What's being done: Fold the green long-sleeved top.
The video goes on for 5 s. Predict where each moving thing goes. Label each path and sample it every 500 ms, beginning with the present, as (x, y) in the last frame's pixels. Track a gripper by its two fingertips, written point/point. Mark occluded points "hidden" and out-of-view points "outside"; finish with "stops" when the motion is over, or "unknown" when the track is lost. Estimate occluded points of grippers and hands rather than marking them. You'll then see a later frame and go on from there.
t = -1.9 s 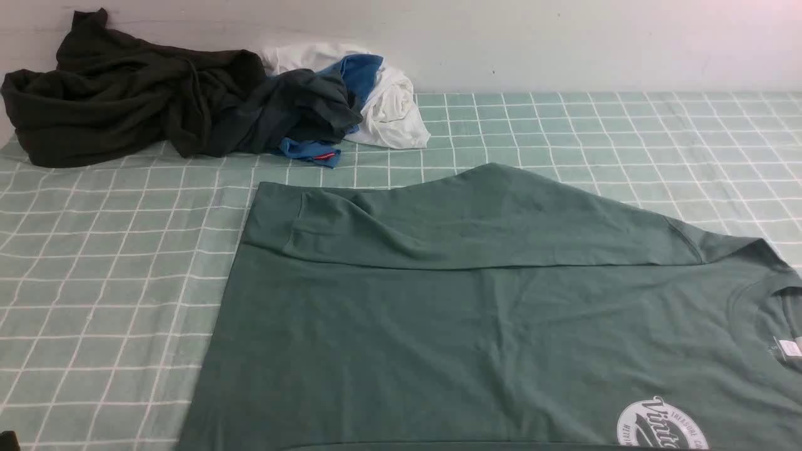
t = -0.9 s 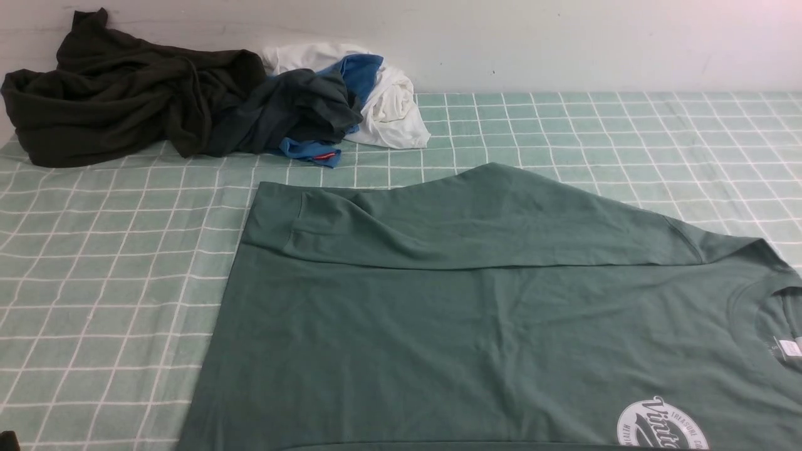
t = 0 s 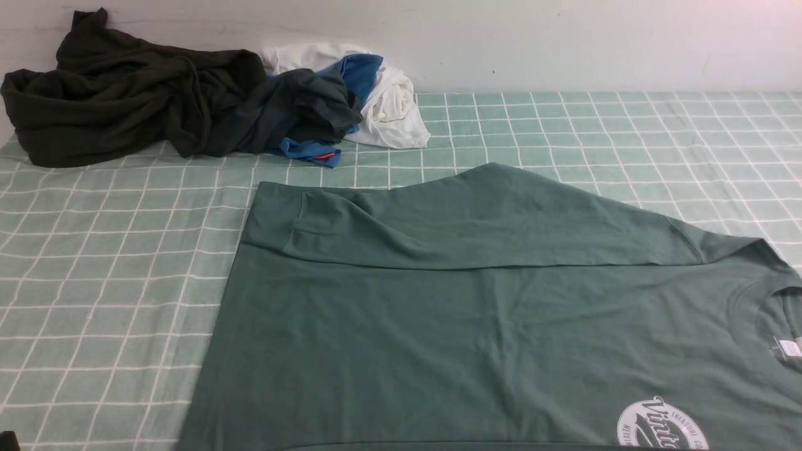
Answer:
robot's left gripper: (9, 445)/(9, 445) (49, 446)/(49, 446) (93, 427)/(93, 427) (90, 404)/(90, 404) outside outside outside (222, 426)/(225, 428) (257, 256)/(260, 257) (252, 283)/(256, 285) (228, 216)/(261, 227)
robot's right gripper: outside outside outside outside (737, 433)/(737, 433) (729, 430)/(729, 430) (724, 417)/(724, 417) (723, 413)/(723, 413) (725, 404)/(725, 404) (726, 404)/(726, 404) (729, 349)/(729, 349)

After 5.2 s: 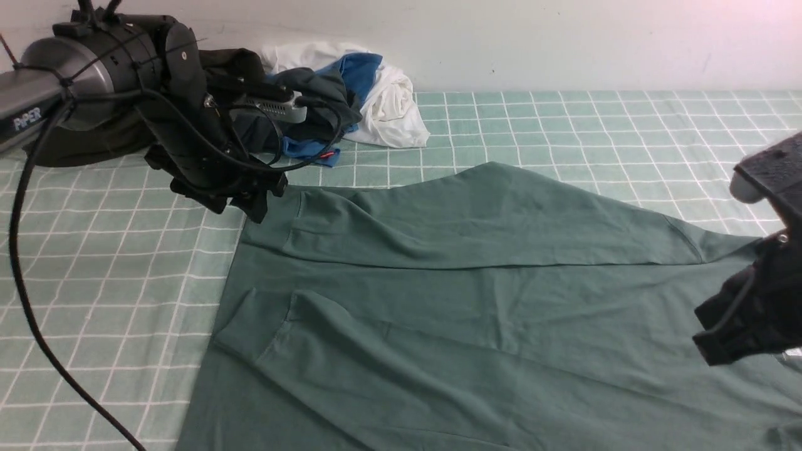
robot's left gripper: (236, 205)/(268, 214) (259, 213)/(288, 221) (269, 213)/(282, 217) (284, 209)/(286, 210) (321, 120)/(323, 120) (260, 242)/(262, 242) (221, 392)/(230, 394) outside outside outside outside
robot's right gripper: (708, 318)/(708, 318) (668, 325)/(668, 325) (664, 322)/(664, 322) (665, 313)/(665, 313) (682, 296)/(682, 296) (703, 275)/(703, 275) (680, 340)/(680, 340) (675, 422)/(675, 422) outside stops

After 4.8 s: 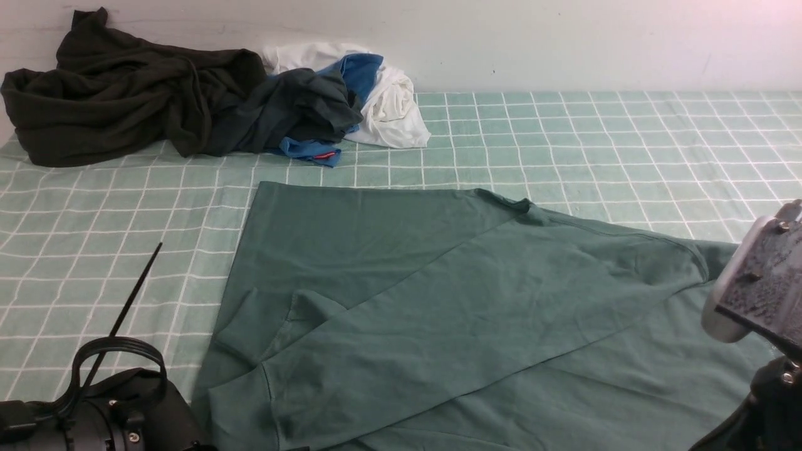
green long-sleeved top: (496, 341) (496, 341) (476, 347) (476, 347) (476, 347) (463, 315) (479, 274) stops
robot's left gripper: outside outside outside outside outside (174, 304)/(175, 306) (230, 183)/(232, 185) (248, 211)/(249, 212) (221, 184)/(242, 198) (227, 169)/(244, 178) (247, 189)/(247, 189)
robot's right gripper: outside outside outside outside outside (687, 283)/(687, 282) (664, 198)/(665, 197) (621, 218)/(622, 216) (611, 201)/(635, 187) (499, 255)/(515, 245) (546, 169)/(560, 167)

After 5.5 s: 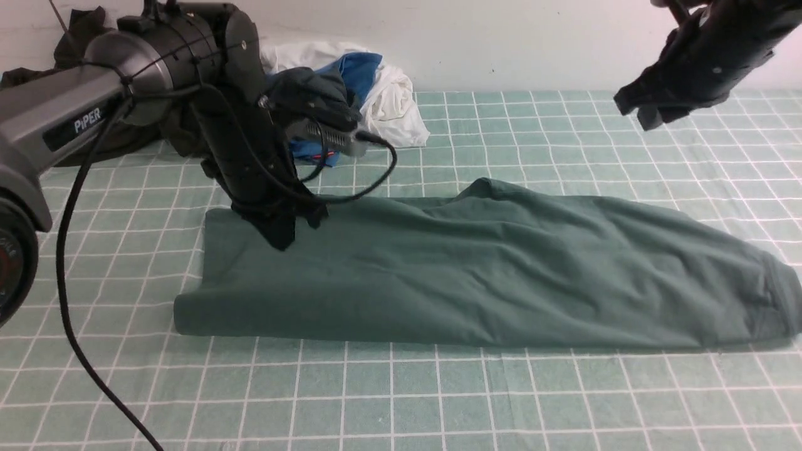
green long-sleeved top: (481, 272) (479, 273) (477, 273) (476, 272) (480, 267) (482, 260) (411, 264) (394, 258) (391, 269) (390, 276) (390, 276)
robot's left gripper: (288, 240)/(288, 240) (240, 329)/(240, 329) (237, 328)/(237, 328) (236, 326)/(236, 326) (191, 223)/(191, 223) (113, 224)/(113, 224) (44, 235)/(44, 235) (43, 244)/(43, 244) (44, 248)/(44, 248) (104, 244)/(104, 244) (301, 282)/(301, 282)
robot's right gripper: (642, 124)/(659, 119) (701, 278)/(719, 275) (775, 298)/outside (771, 310)/(797, 313) outside (657, 68)/(658, 68) (340, 160)/(341, 159) (287, 113)/(288, 113) (214, 280)/(220, 277) (330, 124)/(367, 111) (527, 211)/(554, 202)

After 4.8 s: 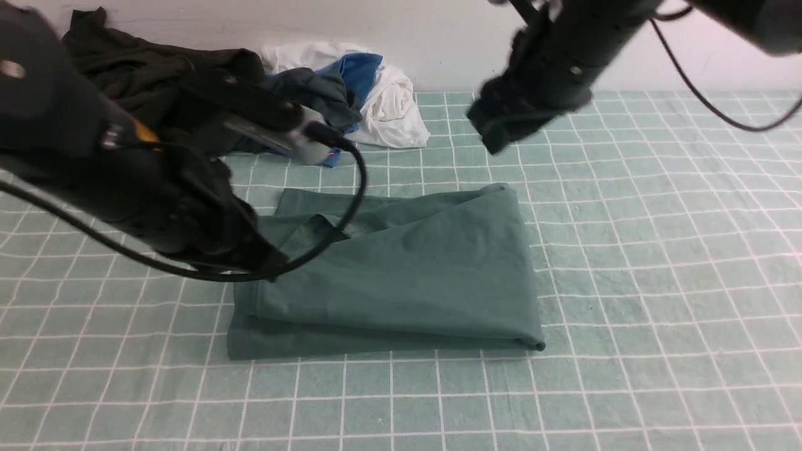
robot's left gripper: (265, 259)/(265, 259) (293, 336)/(293, 336) (265, 277)/(265, 277) (107, 285)/(107, 285) outside (4, 442)/(5, 442) stops
robot's right gripper: (494, 152)/(525, 138) (500, 236)/(522, 231) (530, 191)/(554, 185) (658, 134)/(691, 125) outside outside outside outside outside outside outside

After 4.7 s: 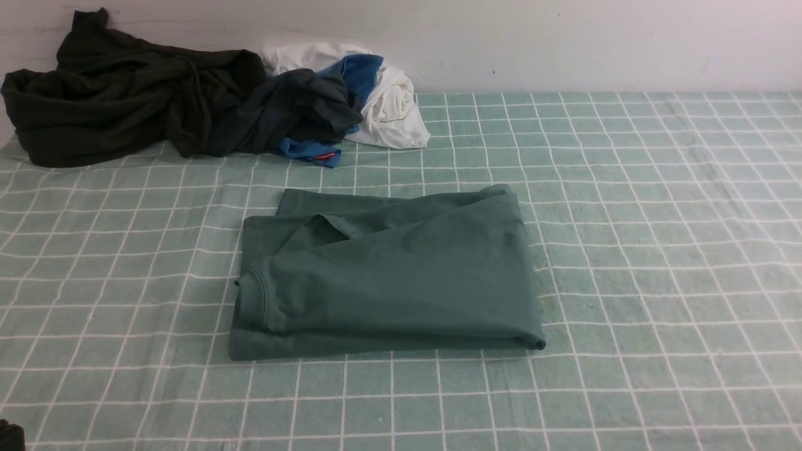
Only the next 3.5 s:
robot's left gripper: (4, 443)/(4, 443) (4, 443)/(4, 443) (2, 442)/(2, 442) (4, 363)/(4, 363) (29, 443)/(29, 443) stops

